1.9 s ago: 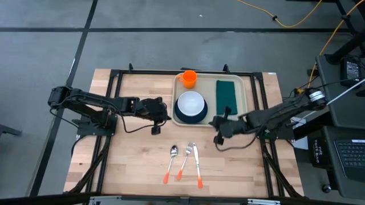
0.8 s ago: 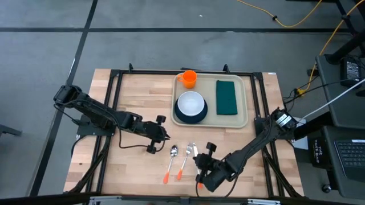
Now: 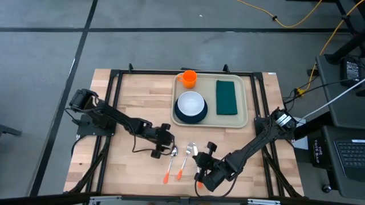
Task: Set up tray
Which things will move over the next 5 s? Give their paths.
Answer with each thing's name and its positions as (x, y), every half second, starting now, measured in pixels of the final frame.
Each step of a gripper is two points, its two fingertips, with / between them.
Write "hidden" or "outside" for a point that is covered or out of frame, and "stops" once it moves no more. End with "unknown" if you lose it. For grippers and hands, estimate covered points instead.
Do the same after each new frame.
spoon with orange handle: (171, 164) (171, 164) (170, 164) (169, 164) (169, 165) (168, 162) (170, 149) (171, 136) (173, 126) (175, 117) (177, 109)
robot's left gripper: (173, 143)/(171, 149) (174, 145)/(172, 151) (173, 145)/(172, 150) (174, 146)/(172, 152) (173, 149)/(172, 152) (174, 149)/(174, 150) (177, 138)/(177, 138) (178, 125)/(178, 125) (179, 112)/(179, 112) (179, 103)/(179, 103) (173, 98)/(173, 98)
robot's right gripper: (193, 157)/(193, 157) (193, 157)/(193, 157) (193, 157)/(193, 157) (193, 157)/(193, 157) (193, 157)/(193, 157) (193, 157)/(193, 157) (193, 156)/(193, 156) (193, 155)/(193, 155) (191, 144)/(191, 144) (193, 126)/(193, 125) (191, 121)/(192, 120)

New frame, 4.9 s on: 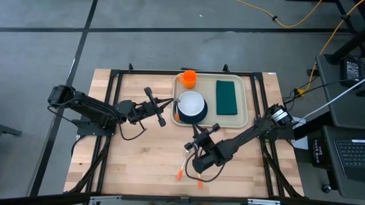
spoon with orange handle: (177, 110) (177, 108) (177, 109) (178, 109) (177, 106) (177, 105) (176, 103) (176, 101) (176, 100) stops
robot's left gripper: (173, 98)/(173, 99) (173, 97)/(173, 97) (173, 99)/(173, 99) (173, 99)/(173, 99) (170, 98)/(170, 98) (169, 97)/(169, 97) (168, 95)/(168, 95) (168, 93)/(168, 93) (168, 92)/(168, 92) (168, 92)/(168, 92) (166, 88)/(166, 88)
robot's right gripper: (192, 122)/(193, 121) (186, 120)/(187, 119) (180, 119)/(183, 116) (177, 116)/(182, 112) (175, 113)/(179, 109) (174, 109)/(178, 105) (174, 105)/(179, 101) (174, 101)/(177, 99) (176, 100)/(177, 99) stops

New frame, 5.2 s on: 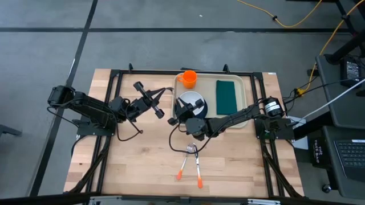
spoon with orange handle: (174, 96) (174, 95) (174, 95) (174, 96) (174, 98) (175, 100) (175, 107) (179, 110) (188, 109) (200, 102) (210, 98)
robot's left gripper: (165, 88)/(165, 88) (165, 87)/(165, 87) (165, 87)/(165, 87) (165, 88)/(165, 88) (166, 89)/(166, 89) (166, 91)/(166, 92) (165, 100)/(167, 102) (161, 102)/(165, 108) (160, 108)/(163, 113) (170, 113)/(171, 117) (171, 107)/(172, 112)
robot's right gripper: (177, 99)/(179, 98) (174, 99)/(176, 97) (173, 96)/(175, 95) (173, 95)/(175, 94) (172, 95)/(173, 95) (172, 96)/(172, 96) (171, 101)/(171, 101) (172, 106)/(172, 105) (185, 106)/(185, 106) (202, 101)/(202, 101) (211, 96)/(211, 96)

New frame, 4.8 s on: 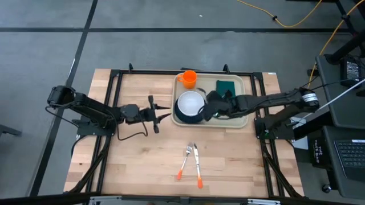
spoon with orange handle: (204, 101) (218, 93) (219, 94) (220, 93) (221, 94) (221, 95) stops
robot's right gripper: (207, 100)/(207, 100) (218, 96)/(218, 96) (220, 98)/(220, 98) (220, 96)/(220, 96) (221, 96)/(221, 96) (222, 99)/(222, 99) stops

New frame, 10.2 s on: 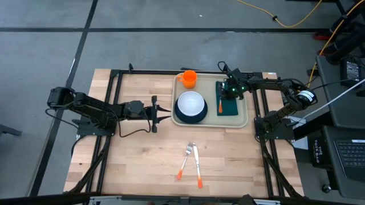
robot's left gripper: (172, 112)/(172, 116) (172, 112)/(172, 116) (172, 112)/(172, 116) (172, 112)/(172, 116) (172, 112)/(172, 116) (172, 112)/(172, 116) (171, 112)/(172, 116) (171, 111)/(171, 115) (165, 114)/(165, 116) (159, 116)/(159, 116) (159, 117)/(159, 117)
robot's right gripper: (221, 99)/(222, 99) (220, 97)/(221, 97) (223, 89)/(224, 89) (227, 84)/(227, 84) (226, 85)/(226, 85) (223, 85)/(223, 85) (226, 80)/(227, 80) (227, 85)/(227, 85) (212, 107)/(212, 107) (198, 133)/(198, 133) (189, 155)/(189, 155)

